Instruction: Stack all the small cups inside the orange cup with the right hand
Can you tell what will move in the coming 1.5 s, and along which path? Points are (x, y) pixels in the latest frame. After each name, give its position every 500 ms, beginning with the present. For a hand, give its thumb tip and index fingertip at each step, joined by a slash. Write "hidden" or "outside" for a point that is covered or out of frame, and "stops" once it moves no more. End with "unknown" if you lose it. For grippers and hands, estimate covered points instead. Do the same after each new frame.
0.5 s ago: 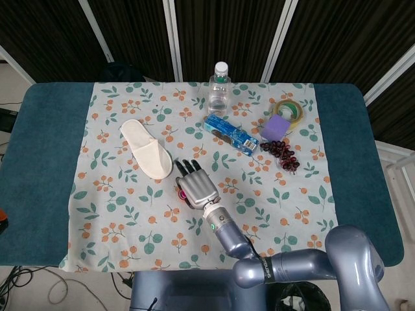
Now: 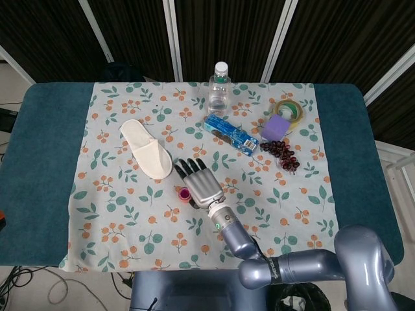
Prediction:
five-fingered robot hand: (190, 200)/(175, 166) (262, 190)/(257, 146) (333, 220)/(340, 176) (348, 233)/(355, 192)

